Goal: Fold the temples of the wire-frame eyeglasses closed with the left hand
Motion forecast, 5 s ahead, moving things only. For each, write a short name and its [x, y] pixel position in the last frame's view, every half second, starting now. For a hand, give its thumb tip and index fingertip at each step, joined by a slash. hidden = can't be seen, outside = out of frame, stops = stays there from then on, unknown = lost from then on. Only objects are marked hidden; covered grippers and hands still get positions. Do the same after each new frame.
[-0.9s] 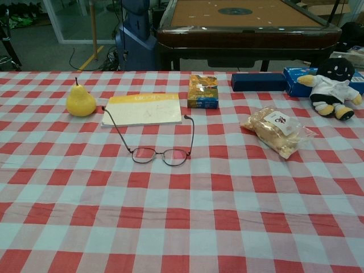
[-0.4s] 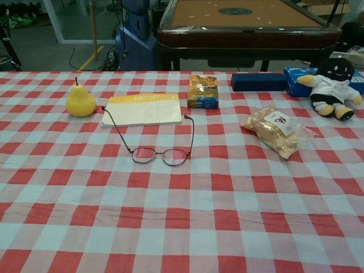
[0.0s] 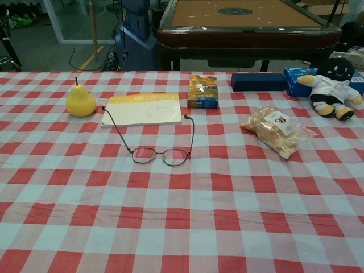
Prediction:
wire-frame eyeglasses: [154, 144] [154, 144] [154, 144] [154, 144] [154, 144] [154, 144] [157, 145] [162, 148] [159, 154] [151, 152] [144, 152]
left robot hand: outside [0, 117]/[11, 59] [78, 141]/[110, 84] [112, 146]/[147, 91] [81, 152]/[110, 101] [77, 156]/[101, 107] [106, 160]/[127, 109] [134, 171]/[156, 121] [147, 193]/[172, 143] [147, 196]/[170, 150] [138, 193]/[162, 150]

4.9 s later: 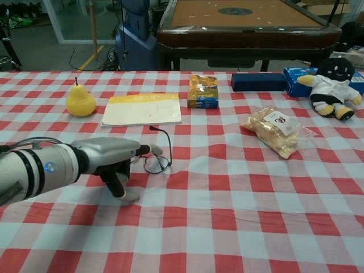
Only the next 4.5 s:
wire-frame eyeglasses: [144, 152] [144, 152] [153, 162] [155, 166] [155, 166] [154, 165] [150, 165] [146, 168] stops
left robot hand: [139, 197]/[162, 152] [135, 179]/[164, 140] [127, 142]/[168, 122] [127, 143]/[180, 126] [138, 166]/[190, 148] [143, 176]/[187, 156] [134, 173]/[171, 155] [125, 176]/[158, 160] [119, 168]/[151, 155] [22, 110]/[49, 86]

